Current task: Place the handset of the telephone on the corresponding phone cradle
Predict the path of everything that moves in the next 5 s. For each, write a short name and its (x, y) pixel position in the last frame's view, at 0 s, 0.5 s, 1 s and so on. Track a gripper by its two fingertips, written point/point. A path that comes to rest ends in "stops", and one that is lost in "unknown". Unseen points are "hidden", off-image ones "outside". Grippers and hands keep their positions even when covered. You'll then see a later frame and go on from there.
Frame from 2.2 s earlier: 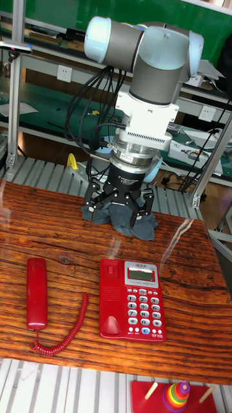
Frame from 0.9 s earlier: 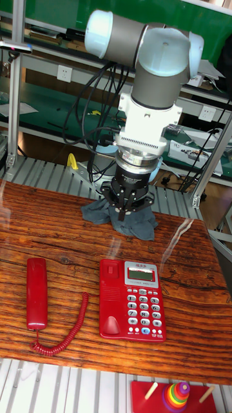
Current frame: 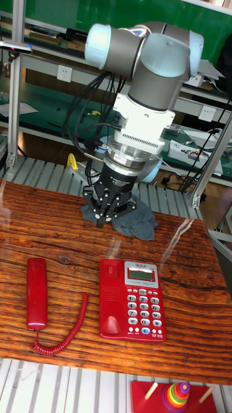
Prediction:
black two-finger gripper: (98, 227)/(101, 228) (97, 227)/(100, 228) (95, 226)/(98, 227) (86, 225)/(89, 226) (73, 234)/(76, 235) (59, 244)/(62, 244) (50, 252)/(58, 253) (43, 257)/(58, 259) (40, 261)/(57, 262) (33, 268)/(54, 268) (32, 273)/(54, 273)

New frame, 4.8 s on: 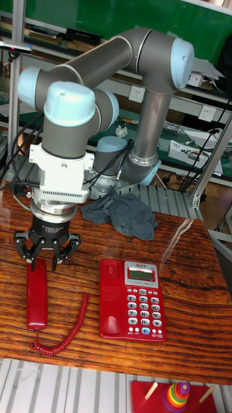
black two-finger gripper: (32, 271)/(54, 271) (32, 277)/(54, 276) (30, 278)/(52, 278) (22, 278)/(43, 279) (21, 280)/(43, 281) (27, 281)/(50, 281) (25, 281)/(52, 282) (23, 283)/(52, 284) (20, 287)/(50, 288) (21, 289)/(50, 290) (21, 290)/(50, 291)

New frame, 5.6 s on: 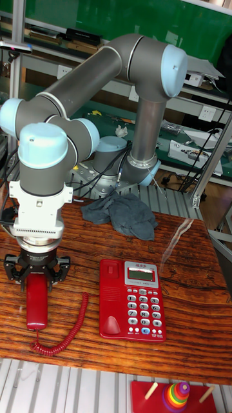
red telephone handset: (37, 294) (37, 293) (38, 292) (38, 291) (45, 289) (51, 287) (57, 287) (64, 290) (63, 291) (63, 293) (63, 293)
black two-finger gripper: (22, 292)/(50, 293) (24, 291)/(50, 292) (25, 290)/(50, 291) (26, 289)/(50, 291) (33, 286)/(57, 288) (40, 284)/(64, 286) (46, 283)/(70, 287) (53, 285)/(77, 289) (52, 287)/(76, 291) (51, 289)/(75, 293) (51, 289)/(76, 294)

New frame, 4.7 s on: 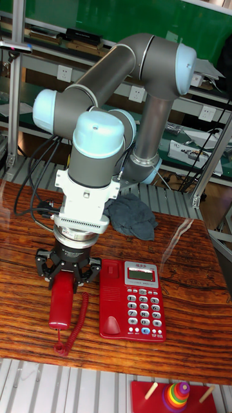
red telephone handset: (62, 293) (64, 293) (76, 295) (86, 297) (96, 297) (101, 299) (107, 300) (110, 301) (111, 301) (112, 300) (113, 300)
black two-finger gripper: (50, 289)/(75, 294) (52, 290)/(76, 294) (64, 292)/(89, 296) (74, 293)/(99, 297) (84, 294)/(108, 298) (89, 295)/(113, 299) (94, 297)/(119, 301) (97, 297)/(122, 301) (99, 297)/(123, 301) (100, 296)/(123, 300) (101, 295)/(125, 299)

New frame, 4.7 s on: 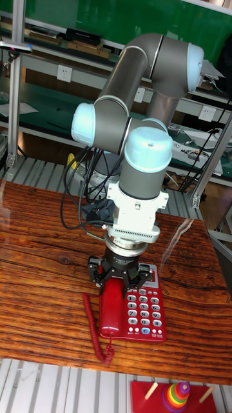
black two-finger gripper: (100, 295)/(124, 299) (102, 295)/(126, 299) (103, 296)/(128, 299) (102, 296)/(128, 298) (99, 294)/(126, 297) (96, 293)/(124, 295) (96, 290)/(120, 291) (93, 289)/(109, 290) (89, 289)/(97, 291) (86, 290)/(90, 291) (87, 291)/(90, 291)

